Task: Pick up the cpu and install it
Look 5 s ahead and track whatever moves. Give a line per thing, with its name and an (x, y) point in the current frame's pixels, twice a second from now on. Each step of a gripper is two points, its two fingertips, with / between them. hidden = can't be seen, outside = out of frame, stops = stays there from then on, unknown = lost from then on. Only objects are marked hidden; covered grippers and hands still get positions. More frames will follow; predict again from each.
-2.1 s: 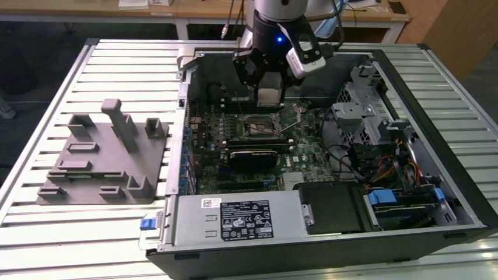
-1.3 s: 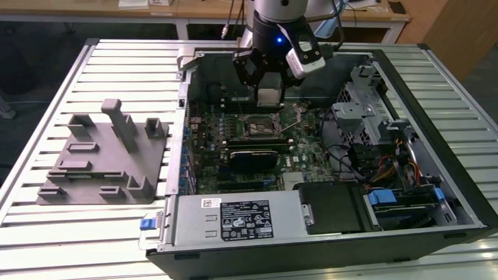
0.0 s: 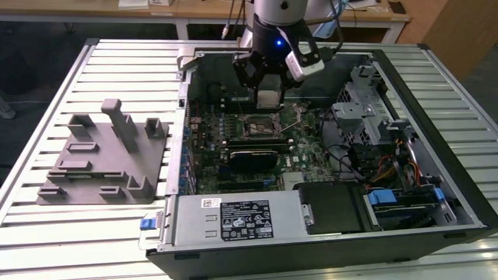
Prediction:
silver square CPU: (268, 98) (268, 99) (268, 100) (268, 101) (267, 102) (267, 104) (266, 105) (266, 106) stops
gripper: (278, 104)/(257, 104) (278, 105)/(257, 105) (278, 106)/(257, 105) (278, 107)/(257, 107) (277, 108)/(256, 108) (276, 109)/(256, 109) (276, 111)/(256, 110) (275, 112)/(255, 112) stops

